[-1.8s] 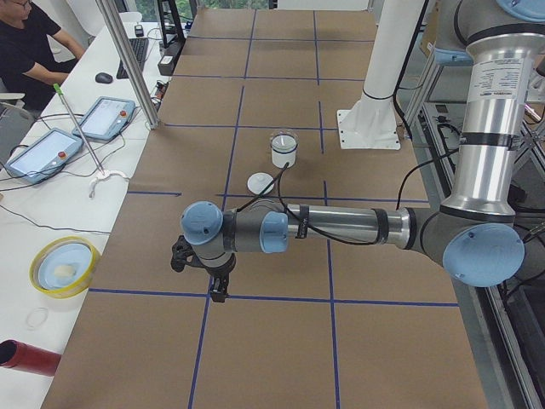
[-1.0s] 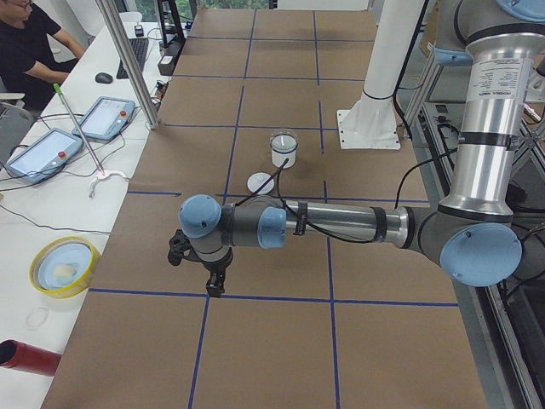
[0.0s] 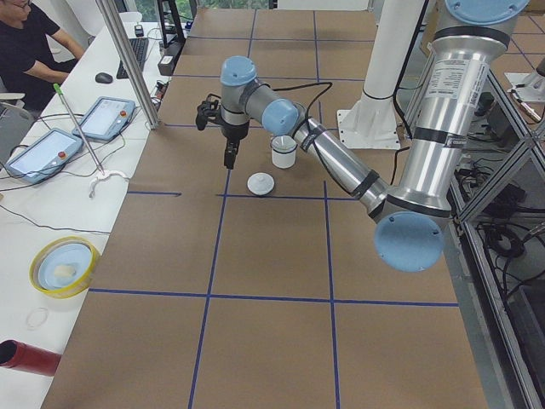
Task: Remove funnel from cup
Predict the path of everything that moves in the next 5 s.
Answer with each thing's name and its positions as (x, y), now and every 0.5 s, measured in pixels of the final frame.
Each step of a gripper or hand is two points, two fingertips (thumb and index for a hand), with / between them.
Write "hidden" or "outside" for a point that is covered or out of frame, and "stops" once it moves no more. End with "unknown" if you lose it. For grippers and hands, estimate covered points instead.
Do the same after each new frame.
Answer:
clear glass funnel: (284, 141) (284, 141) (284, 141) (284, 141) (284, 141) (284, 141) (277, 131) (268, 117) (241, 116) (218, 123) (210, 137)
robot's left gripper: (228, 171)/(234, 149) (254, 141)/(257, 122) (274, 126)/(277, 110) (277, 133)/(277, 117) (282, 138)/(282, 124) (283, 139)/(283, 132) (284, 130)/(284, 128) (268, 111)/(268, 110) (238, 100)/(237, 98) (206, 116)/(205, 114) (204, 138)/(203, 136)

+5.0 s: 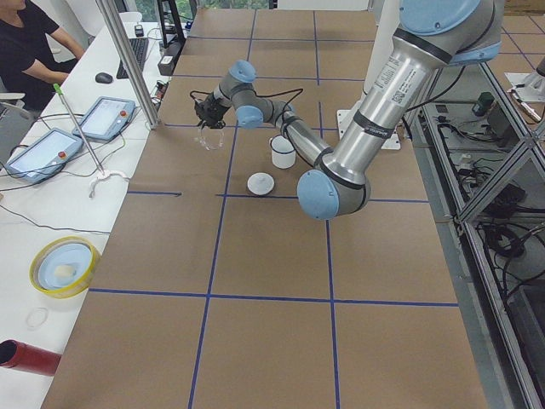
clear glass funnel: (210, 137) (216, 154) (215, 157) (213, 159) stops
robot's left gripper: (204, 138)/(203, 136) (212, 146)/(210, 145) (208, 152)/(206, 151) (209, 157)/(201, 150) (214, 158)/(199, 143) (228, 151)/(217, 133) (240, 155)/(234, 137) (247, 172)/(248, 155) (250, 184)/(251, 167) (251, 189)/(251, 172) (254, 188)/(254, 172)

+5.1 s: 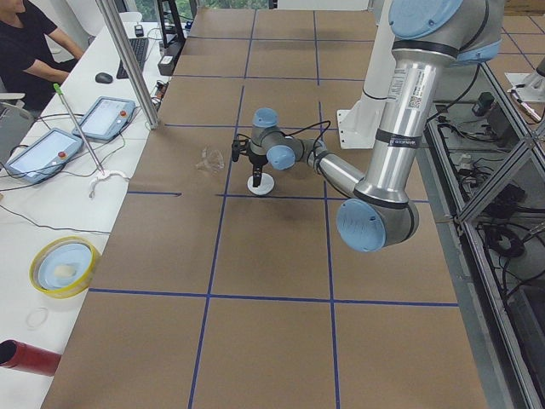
round white lid: (261, 183) (261, 183) (261, 183) (261, 183) (261, 183) (261, 181) (263, 178) (266, 161) (270, 145) (276, 143) (282, 141)
robot's left gripper: (256, 187)/(256, 172) (258, 186)/(258, 174) (258, 184)/(258, 175) (258, 184)/(259, 175) (259, 184)/(259, 176) (259, 184)/(260, 176) (262, 179)/(262, 173) (264, 159)/(264, 152) (271, 140)/(270, 134) (280, 138)/(278, 132) (285, 139)/(283, 133)

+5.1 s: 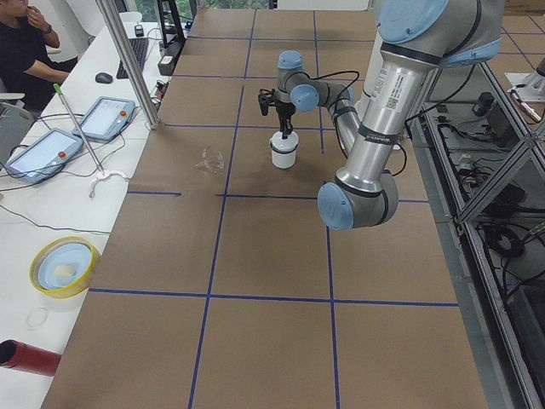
seated person's hand: (28, 15)/(27, 9) (28, 15)/(26, 9) (36, 20)/(36, 15) (63, 34)/(67, 36) outside outside outside outside outside outside outside
robot's left gripper: (285, 139)/(284, 133) (285, 139)/(283, 133) (286, 142)/(282, 128) (286, 139)/(282, 124) (283, 128)/(280, 112) (279, 125)/(276, 110) (278, 130)/(275, 115) (280, 132)/(277, 117) (281, 132)/(278, 117) (282, 130)/(279, 115) (272, 119)/(270, 102)

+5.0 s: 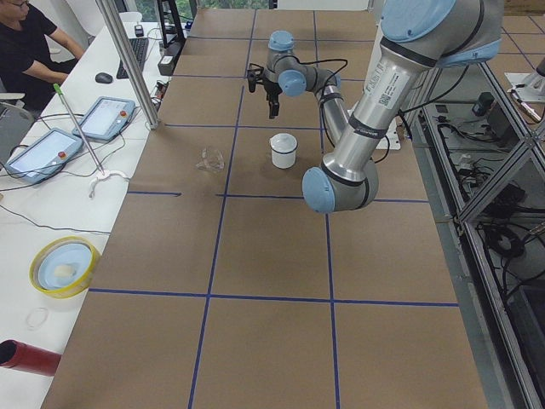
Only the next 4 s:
robot's left gripper: (272, 119)/(270, 102) (237, 130)/(241, 111) (204, 181)/(213, 160) (209, 270)/(224, 244) (227, 314)/(241, 285) (237, 316)/(250, 285) stops

